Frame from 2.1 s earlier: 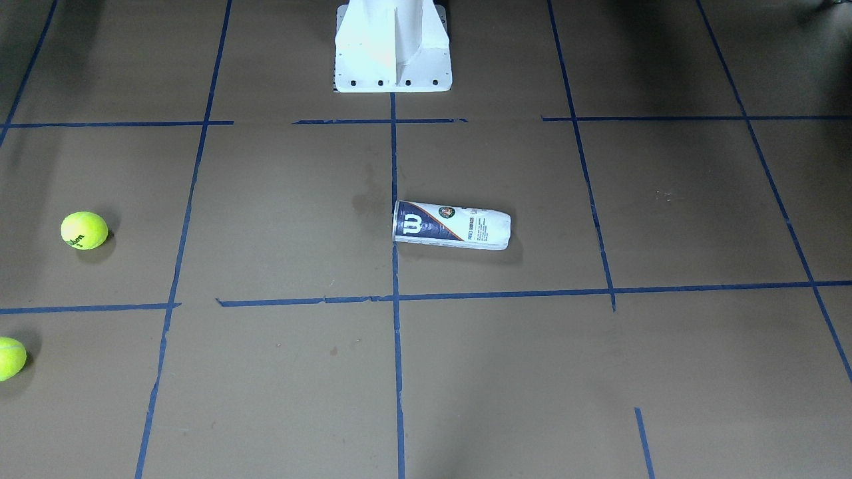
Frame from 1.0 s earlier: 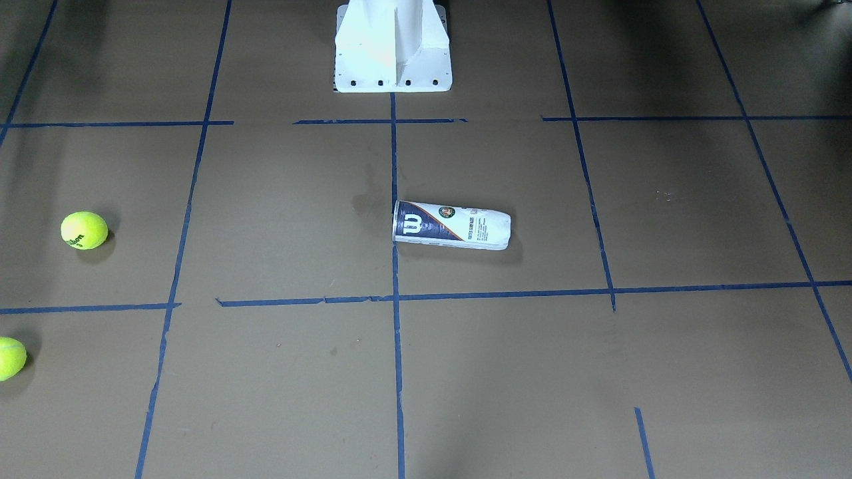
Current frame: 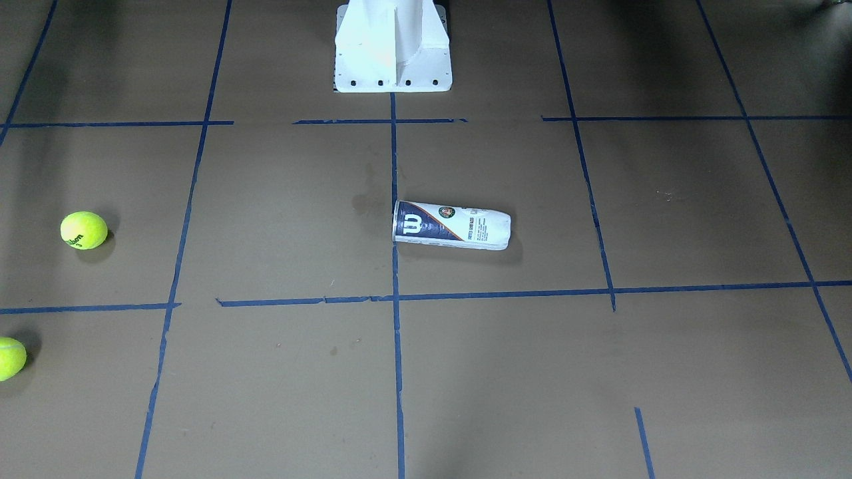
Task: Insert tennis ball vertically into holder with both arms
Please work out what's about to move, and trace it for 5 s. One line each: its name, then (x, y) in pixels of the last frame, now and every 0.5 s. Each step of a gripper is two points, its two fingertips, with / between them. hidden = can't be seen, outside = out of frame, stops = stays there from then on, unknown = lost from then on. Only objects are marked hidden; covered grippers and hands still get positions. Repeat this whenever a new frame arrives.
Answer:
robot's left gripper: outside (841, 252)/(776, 211) (654, 226)/(609, 174) (502, 184)/(480, 129) (456, 183)/(447, 131) (420, 189)/(415, 145) (417, 210)/(410, 168) (408, 230)/(401, 190) (406, 233)/(401, 195) (407, 234)/(402, 197) (410, 239)/(405, 203)

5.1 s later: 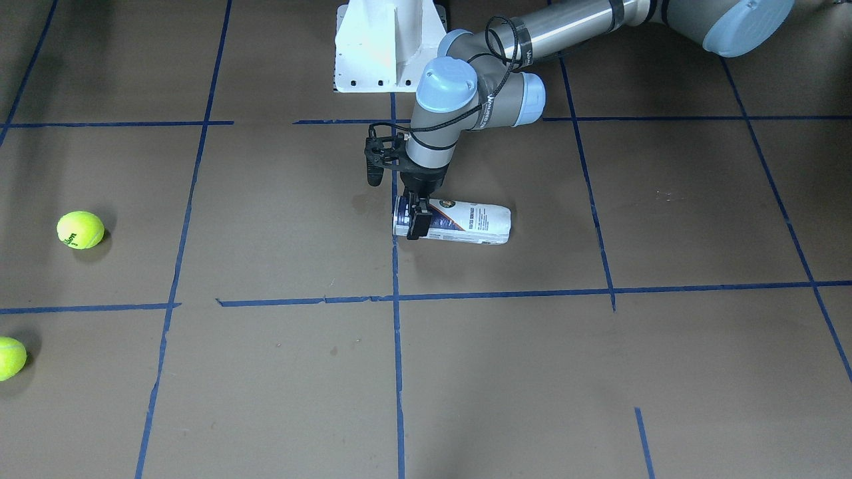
white tennis ball can: (451, 221) (453, 217) (450, 222) (423, 195) (400, 177) (378, 160) (361, 148) (367, 168) (374, 188) stops
robot's left gripper: (411, 239)/(406, 203) (408, 239)/(404, 206) (404, 241)/(403, 214) (370, 202)/(364, 178) (330, 149)/(315, 118) (320, 100)/(304, 62) (350, 147)/(334, 109) (371, 195)/(353, 160) (367, 200)/(351, 165) (365, 188)/(350, 153) (372, 193)/(356, 157)

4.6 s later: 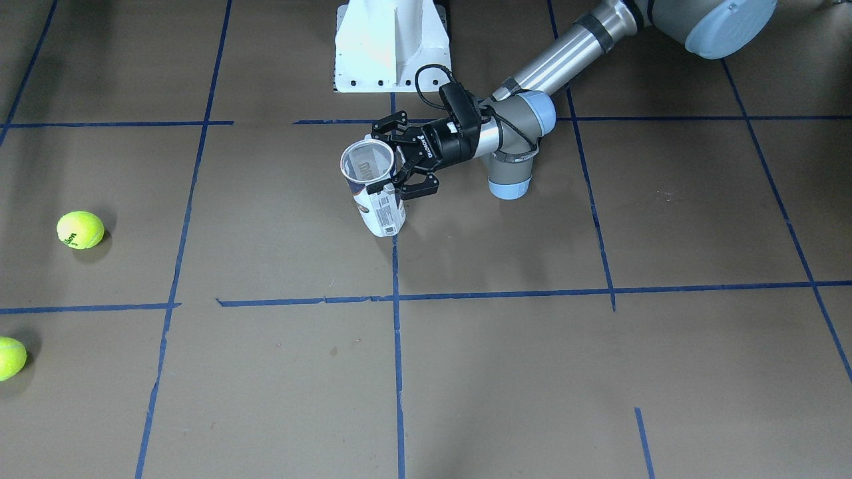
white tennis ball can: (374, 188) (382, 191) (391, 193) (398, 195) (401, 195) stops
robot's left gripper: (367, 188)/(351, 153) (374, 195)/(357, 158) (387, 203)/(368, 162) (396, 207)/(375, 164) (402, 208)/(380, 164) stops
robot's right gripper: outside outside outside outside outside outside outside (14, 191)/outside (48, 218)/outside (74, 218)/(19, 237) (91, 217)/(38, 236)

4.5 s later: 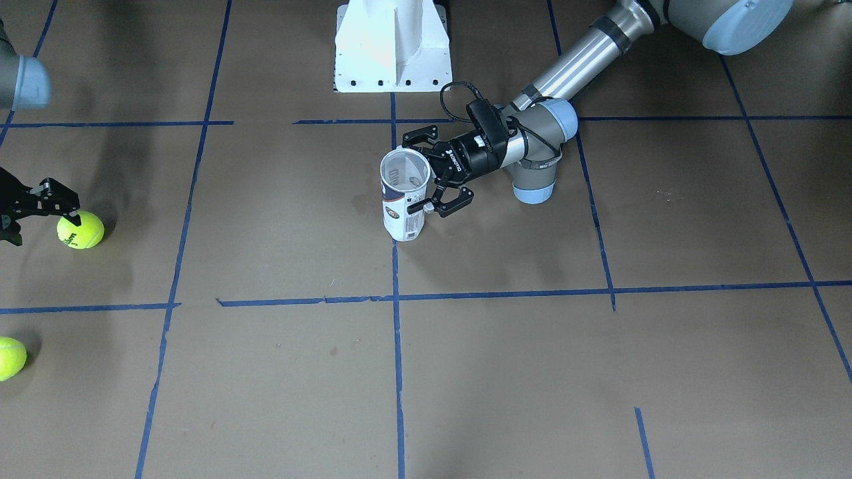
yellow tennis ball with logo: (80, 230) (80, 230) (80, 230) (80, 230) (108, 209) (139, 187) (172, 164) (233, 134) (320, 127) (381, 133) (405, 145)
robot's right gripper: (72, 218)/(17, 237) (89, 217)/(36, 236) (101, 216)/(50, 235) (99, 218)/(49, 236) (103, 224)/(66, 238) (117, 209)/(75, 224) (213, 149)/(167, 160) (297, 117)/(252, 127) (369, 121)/(324, 127) (407, 127)/(362, 132) (429, 142)/(384, 145)

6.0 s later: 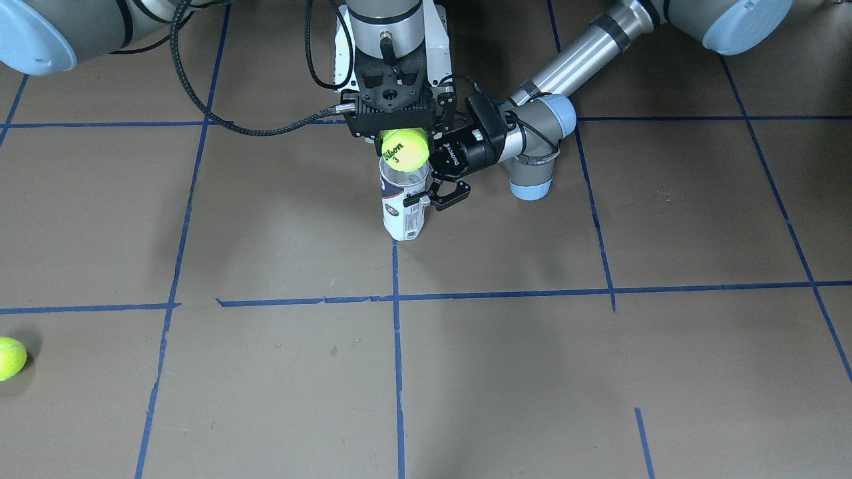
yellow tennis ball with logo: (405, 148) (404, 168) (403, 182) stops
robot's left gripper: (402, 202)/(380, 158) (402, 203)/(380, 158) (402, 202)/(380, 158) (402, 202)/(380, 158) (402, 202)/(380, 157) (398, 197)/(376, 151) (404, 198)/(381, 153) (405, 201)/(382, 156) (411, 203)/(387, 159) stops
robot's right gripper: (430, 143)/(383, 147) (436, 139)/(375, 143) (426, 137)/(365, 142) (317, 164)/(251, 175) (145, 209)/(68, 229) (12, 258)/outside outside stops

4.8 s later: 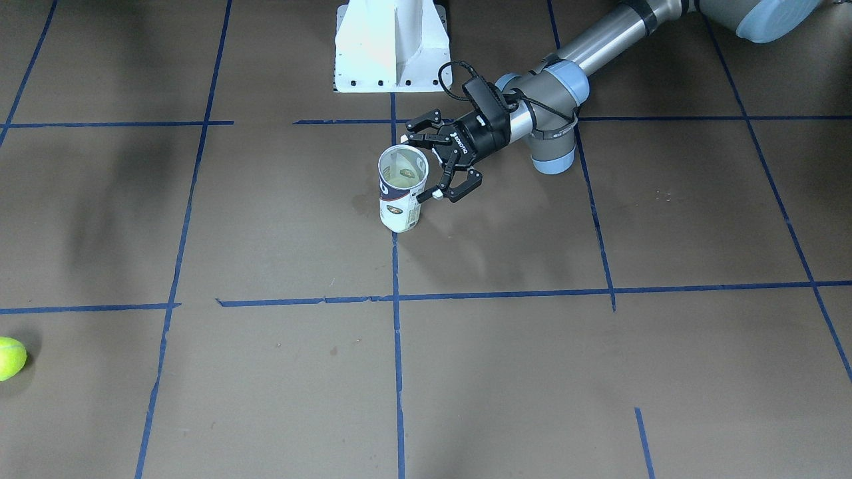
yellow tennis ball: (3, 358) (3, 358) (3, 358) (3, 358) (3, 358) (3, 358) (5, 360) (7, 362) (60, 331) (174, 261) (242, 218)
robot's right gripper: outside outside outside outside (10, 330)/outside (23, 333)/outside (24, 336)/outside (24, 345)/outside (69, 320)/(26, 337) (187, 239)/(145, 253) (312, 185)/(270, 194)

